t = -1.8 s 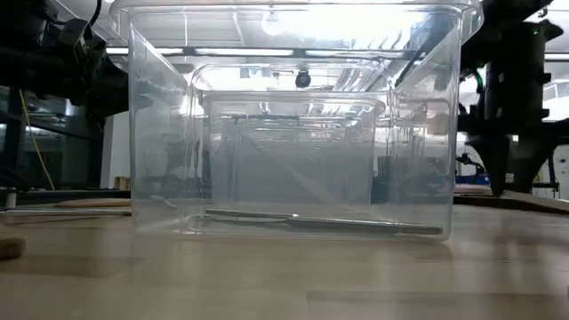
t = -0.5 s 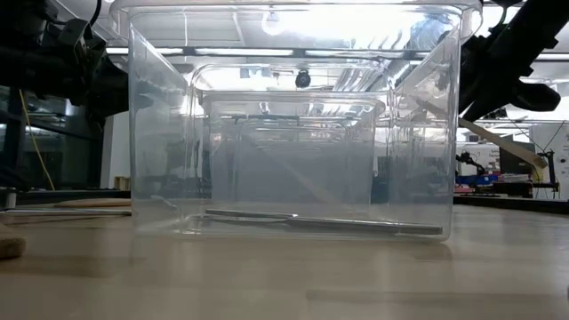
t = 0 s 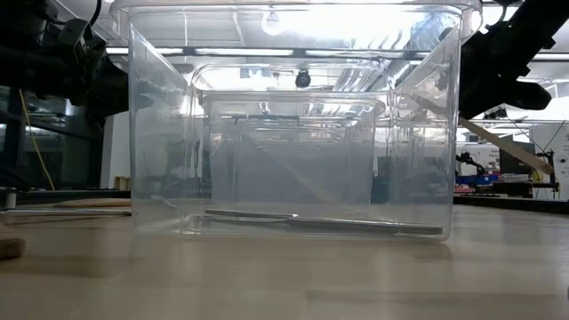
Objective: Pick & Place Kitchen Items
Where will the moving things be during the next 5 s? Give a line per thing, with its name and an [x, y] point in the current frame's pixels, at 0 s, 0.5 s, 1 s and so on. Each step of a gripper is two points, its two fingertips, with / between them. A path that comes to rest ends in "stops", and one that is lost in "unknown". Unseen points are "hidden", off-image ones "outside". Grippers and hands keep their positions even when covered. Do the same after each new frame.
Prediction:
wooden spatula: [484, 133] [472, 124] [433, 84] [357, 57] [304, 71] [294, 100] [286, 125] [284, 138] [285, 141] [288, 151] [290, 161]
robot's right gripper: [451, 118]/[456, 121] [444, 108]/[447, 111] [402, 54]/[404, 57] [337, 21]/[340, 24] [290, 51]/[293, 53] [280, 96]/[282, 97] [278, 118]/[280, 118] [279, 133]/[281, 134] [279, 135]/[281, 136] [282, 126]/[288, 130] [318, 73]/[319, 82]

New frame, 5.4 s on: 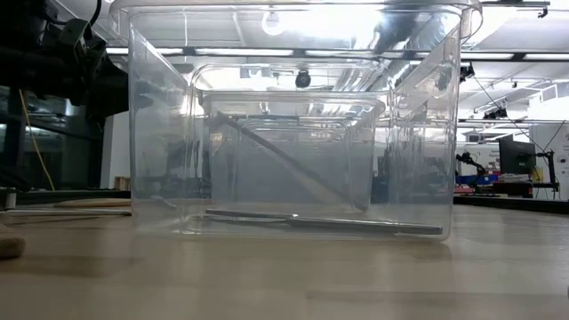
robot's right gripper: [385, 40]/[378, 53] [489, 46]/[465, 62] outside outside outside outside outside outside outside outside outside

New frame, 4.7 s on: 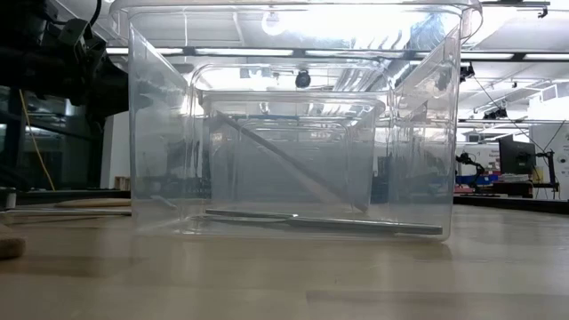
wooden spoon: hidden hidden hidden hidden hidden hidden hidden [341, 55] [322, 55] [289, 56] [283, 75]
robot's right gripper: outside outside outside outside outside outside outside [332, 16]/[334, 21] [320, 52]/[324, 56] [289, 45]/[293, 50] [282, 84]/[285, 88]

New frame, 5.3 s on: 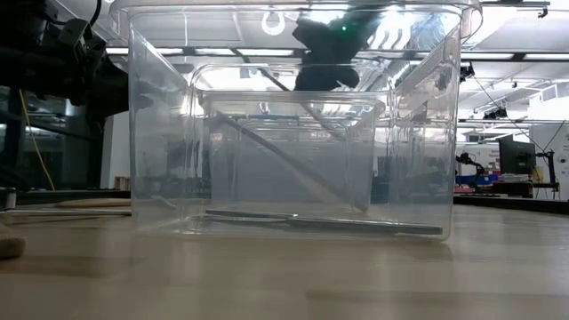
wooden spoon: [290, 93] [288, 112] [290, 124] [292, 134] [292, 144] [292, 153] [292, 159] stops
robot's right gripper: [296, 99]/[299, 101] [295, 116]/[300, 118] [295, 127]/[300, 128] [296, 136]/[300, 137] [294, 142]/[300, 144] [294, 136]/[301, 140] [323, 81]/[326, 89] [384, 76]/[383, 87] [435, 81]/[430, 92] [461, 59]/[446, 75] [471, 50]/[453, 67]

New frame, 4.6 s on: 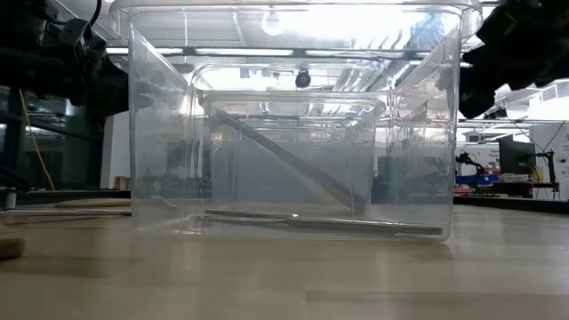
robot's left gripper: [152, 104]/[151, 92] [152, 104]/[151, 92] [152, 104]/[151, 92] [152, 104]/[151, 92] [152, 104]/[151, 92] [152, 104]/[151, 92] [152, 104]/[151, 92] [145, 96]/[145, 83] [150, 91]/[152, 79] [166, 115]/[165, 111] [159, 164]/[174, 155]
robot's right gripper: [461, 60]/[446, 75] [476, 50]/[457, 67] [475, 42]/[457, 58] [475, 53]/[457, 66] stops

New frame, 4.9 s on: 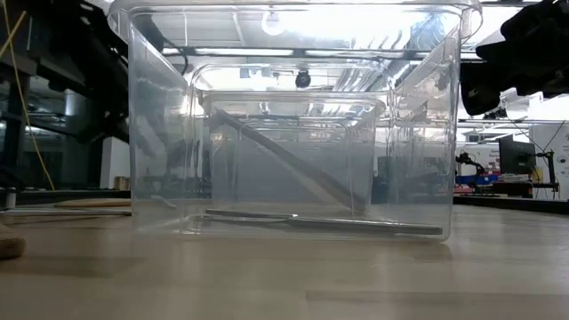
robot's left gripper: [157, 157]/[171, 149] [159, 177]/[183, 165] [155, 191]/[183, 179] [160, 182]/[188, 169] [149, 188]/[180, 180] [153, 198]/[183, 190] [155, 204]/[185, 198] [144, 213]/[176, 209] [140, 214]/[172, 211] [140, 214]/[159, 213] [135, 219]/[150, 218]

